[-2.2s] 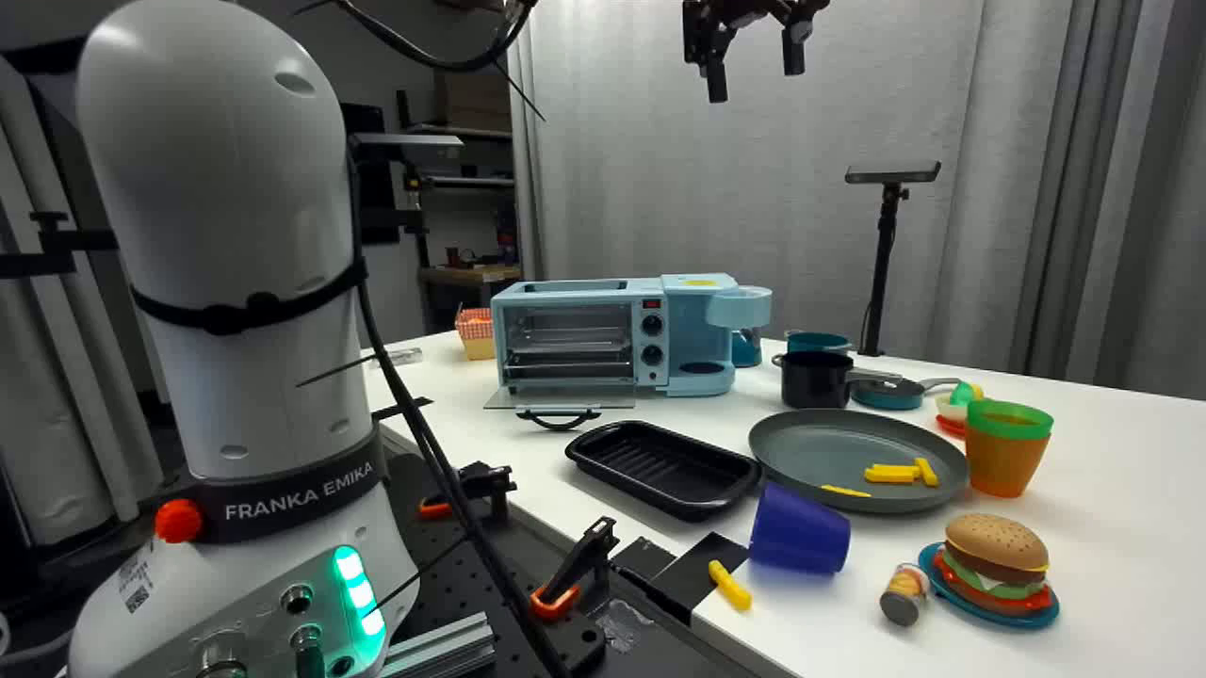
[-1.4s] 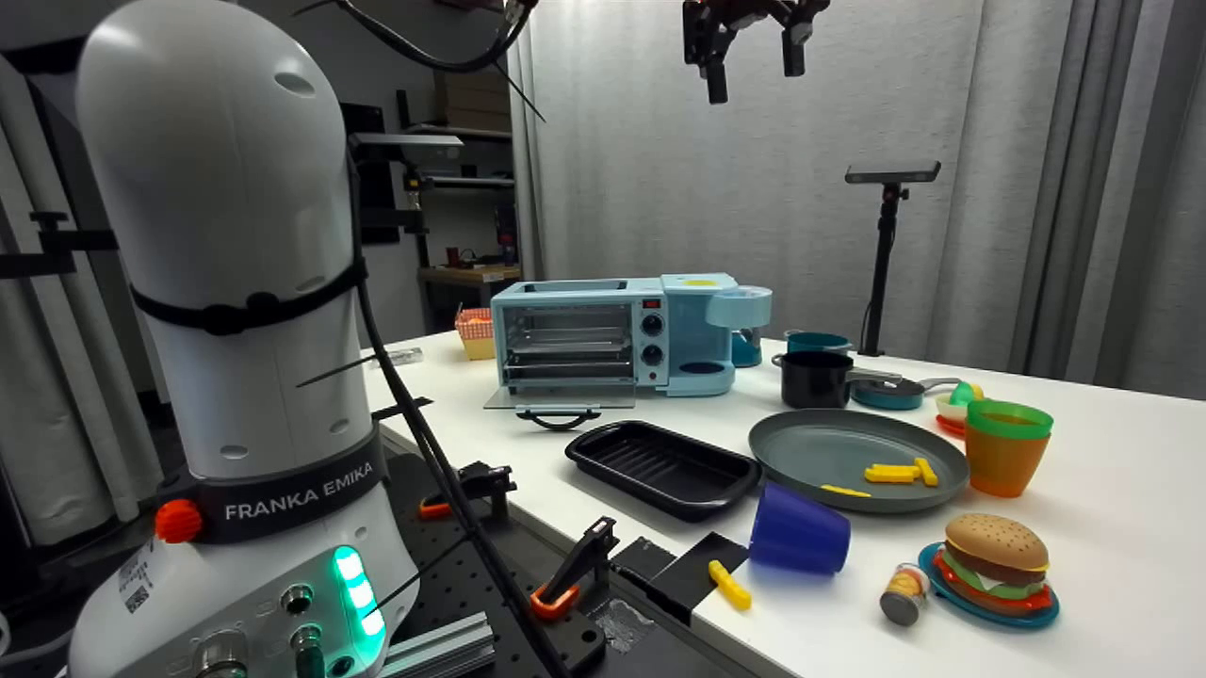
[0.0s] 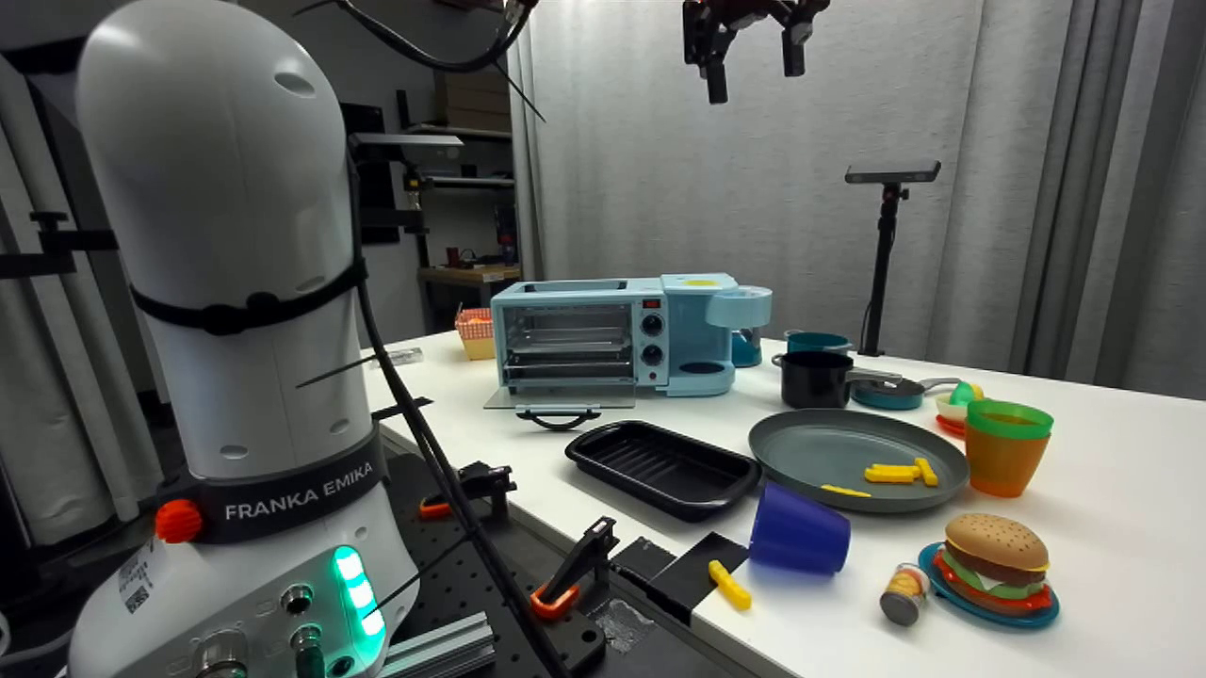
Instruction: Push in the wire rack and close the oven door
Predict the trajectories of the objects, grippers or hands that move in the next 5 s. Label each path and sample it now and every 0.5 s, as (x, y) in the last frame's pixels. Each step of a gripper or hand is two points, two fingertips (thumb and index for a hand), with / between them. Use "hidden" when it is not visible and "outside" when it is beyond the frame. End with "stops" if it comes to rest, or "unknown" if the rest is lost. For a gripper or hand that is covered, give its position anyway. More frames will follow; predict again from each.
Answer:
human hand: outside outside outside outside outside outside outside outside outside (3, 310)/(32, 318) (15, 306)/(57, 310)
gripper: (795, 74)/(724, 102) (795, 74)/(724, 102) (795, 77)/(724, 104) (789, 90)/(722, 115) (758, 133)/(730, 141) (724, 171)/(723, 171) (709, 214)/(708, 214) (685, 270)/(684, 270) (667, 310)/(666, 310) (648, 339)/(648, 339) (630, 353)/(629, 353)

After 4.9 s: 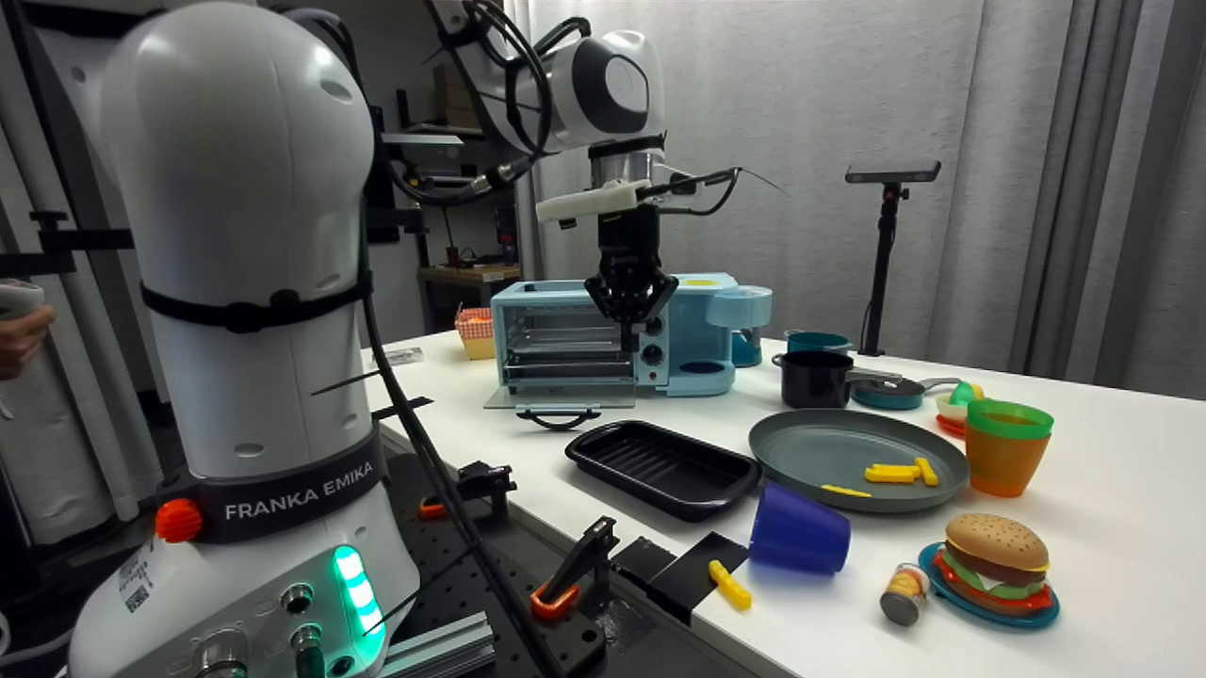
white VR controller: (9, 316) (20, 311) (9, 314) (16, 319) (30, 325) (34, 328) (32, 330) (36, 342) (45, 347) (48, 339) (49, 336)
human hand: (13, 307)/(55, 311) (27, 302)/(69, 305) (11, 304)/(49, 309) (16, 308)/(59, 317) (30, 313)/(82, 326) (35, 315)/(89, 330) (34, 316)/(87, 331) (38, 337)/(89, 347) (49, 341)/(97, 351) (52, 336)/(101, 342) (51, 334)/(102, 337)
gripper: (632, 352)/(632, 352) (616, 354)/(616, 354) (612, 352)/(612, 352) (597, 353)/(597, 352) (583, 360)/(583, 360) (582, 373)/(581, 373) (586, 378)/(586, 378) (587, 368)/(587, 368) (575, 385)/(575, 385) (576, 381)/(576, 381) (577, 368)/(577, 367)

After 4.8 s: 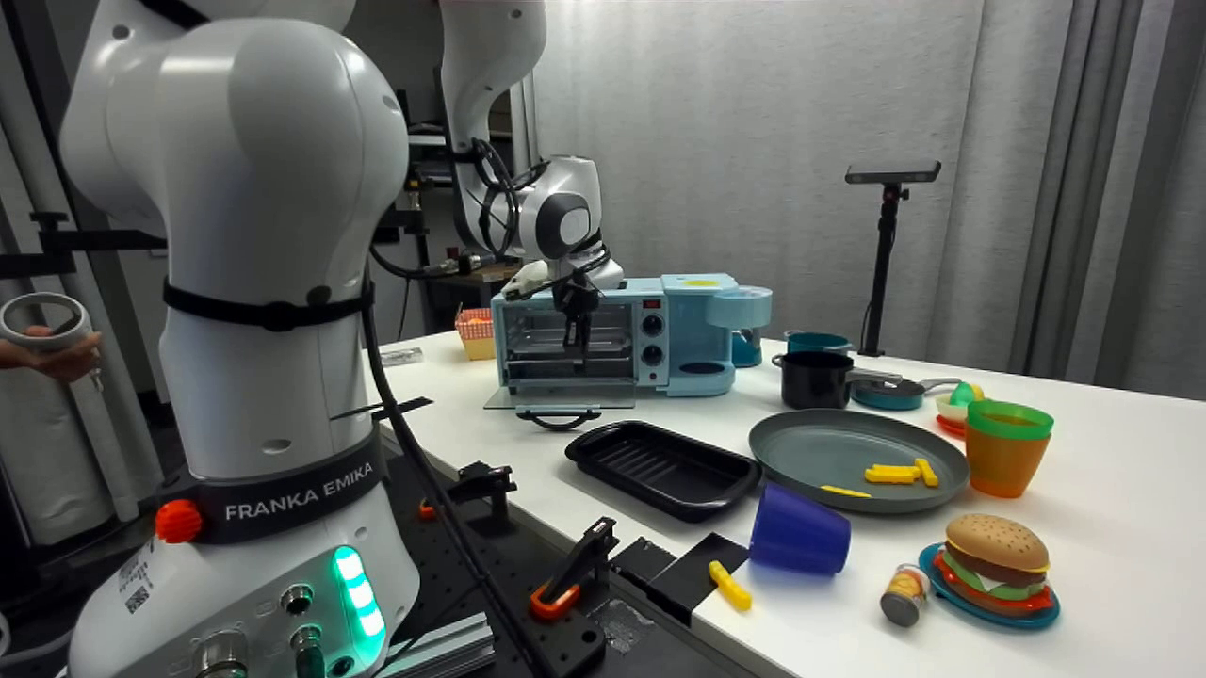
white VR controller: (49, 333) (49, 340) (32, 340) (16, 333) (11, 321) (19, 331) (40, 360) (70, 379) (89, 374) (85, 385) (78, 383)
human hand: (51, 331)/(102, 335) (51, 339)/(102, 341) (33, 335)/(84, 340) (14, 324)/(63, 333) (11, 312)/(56, 320) (21, 322)/(70, 332) (44, 354)/(97, 361) (68, 378)/(124, 379) (92, 369)/(142, 374) (98, 373)/(137, 388) (91, 373)/(131, 386)
gripper: (579, 373)/(579, 372) (569, 366)/(569, 366) (570, 368)/(570, 368) (587, 380)/(587, 380) (601, 396)/(601, 396) (609, 388)/(609, 387) (628, 393)/(628, 392) (636, 410)/(636, 410) stops

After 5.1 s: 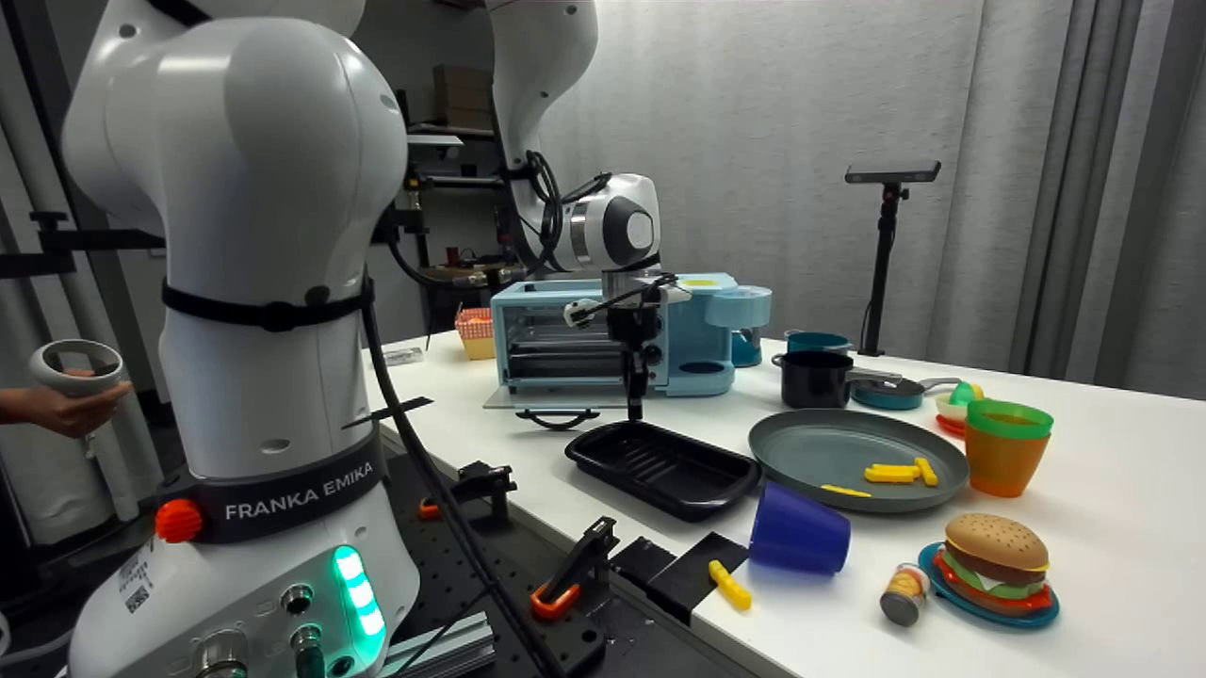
glass oven door with black handle: (560, 401) (555, 397) (555, 380) (561, 349) (565, 339) stops
white VR controller: (77, 382) (26, 358) hidden hidden hidden hidden hidden hidden hidden hidden hidden
human hand: (90, 373)/(130, 386) (28, 359)/(71, 366) outside outside outside outside outside outside outside outside outside
gripper: (635, 418)/(635, 418) (627, 416)/(627, 416) (617, 397)/(618, 397) (610, 372)/(610, 372) (603, 359)/(603, 358) (608, 344)/(608, 344) (609, 317)/(609, 317) (614, 294)/(614, 294) (620, 270)/(613, 271) (624, 246)/(594, 252) (616, 224)/(578, 237)

